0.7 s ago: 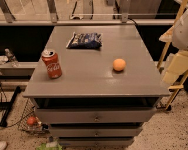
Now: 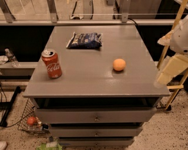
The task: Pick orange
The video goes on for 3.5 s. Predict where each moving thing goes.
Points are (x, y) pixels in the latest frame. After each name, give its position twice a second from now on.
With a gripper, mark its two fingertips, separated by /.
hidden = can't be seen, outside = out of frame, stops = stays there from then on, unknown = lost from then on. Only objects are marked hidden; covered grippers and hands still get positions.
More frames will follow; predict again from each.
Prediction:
orange: (119, 65) (119, 65) (119, 65) (119, 65) (119, 65) (120, 63) (123, 57) (125, 52)
robot gripper: (156, 86)/(158, 42) (143, 81)/(146, 43) (129, 77)/(134, 45) (119, 74)/(124, 47) (114, 75)/(118, 52) (114, 69)/(116, 57) (117, 63)/(119, 51) (119, 58)/(121, 46)

